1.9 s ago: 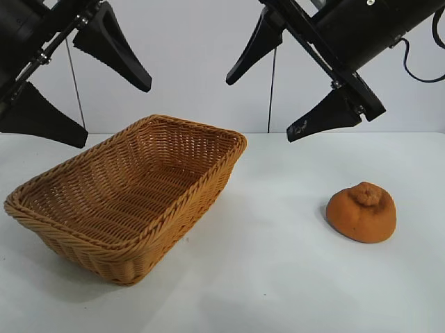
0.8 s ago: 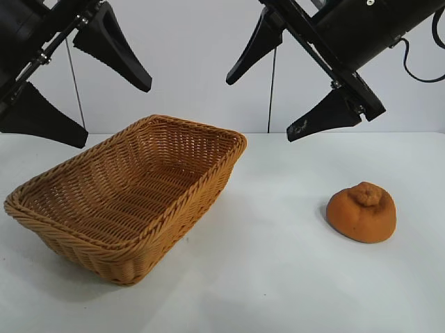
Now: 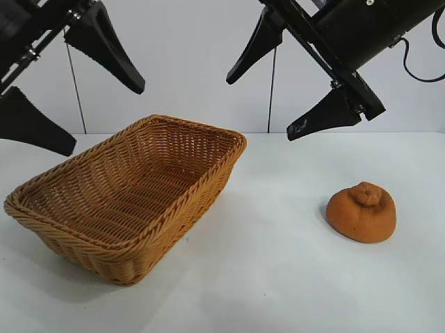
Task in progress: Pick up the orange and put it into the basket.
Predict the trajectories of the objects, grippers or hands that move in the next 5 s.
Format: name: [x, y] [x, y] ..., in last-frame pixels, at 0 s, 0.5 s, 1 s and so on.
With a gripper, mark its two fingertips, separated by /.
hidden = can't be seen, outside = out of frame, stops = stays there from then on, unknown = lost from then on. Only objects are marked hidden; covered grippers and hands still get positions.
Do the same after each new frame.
wicker basket: [127, 198] [127, 198] [127, 198] [127, 198] [128, 198] [143, 196] [163, 174] [172, 175] [180, 199] [180, 210] [180, 212]
robot's left gripper: [84, 147]/[128, 110] outside/[39, 168] [5, 225]/[60, 185] [34, 266]/[82, 230] [49, 262]/[90, 229] [59, 266]/[78, 252] [79, 234]/[85, 228] [78, 208]/[85, 204] [88, 209]/[95, 207] [97, 221]/[104, 219] [76, 216]/[117, 205]

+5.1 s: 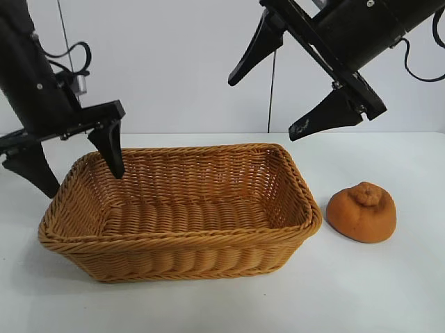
soft orange with a knobbed top: [362, 213] [362, 213] [362, 213] [362, 213] [362, 213] [362, 213] [362, 213] [362, 213] [362, 212] [375, 160] [367, 103]
robot's left gripper: [71, 196]/[112, 185] outside/[27, 156] outside outside outside stops
robot's right gripper: [243, 100]/[280, 132] [244, 104]/[282, 135] [244, 104]/[282, 136] [244, 106]/[282, 138] [243, 111]/[282, 143] [260, 80]/[301, 106] [356, 111]/[405, 117] [352, 162]/[397, 169] [352, 215]/[383, 219] [374, 170]/[377, 170] [370, 105]/[373, 106]

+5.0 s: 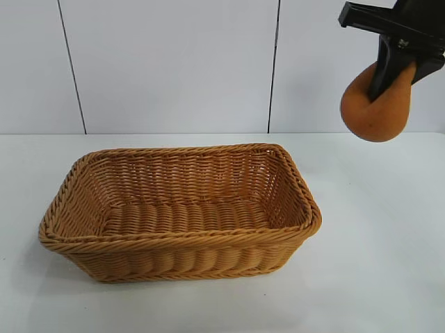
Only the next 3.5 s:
soft orange with a knobbed top: [377, 103] [250, 110] [202, 186] [203, 206] [205, 212] stops
robot's right gripper: [375, 105]/[378, 105] [247, 111]/[250, 112] [204, 189]/[206, 189] [190, 204]/[227, 205] [212, 129]/[255, 127] [316, 93]/[357, 92] [401, 105]/outside outside

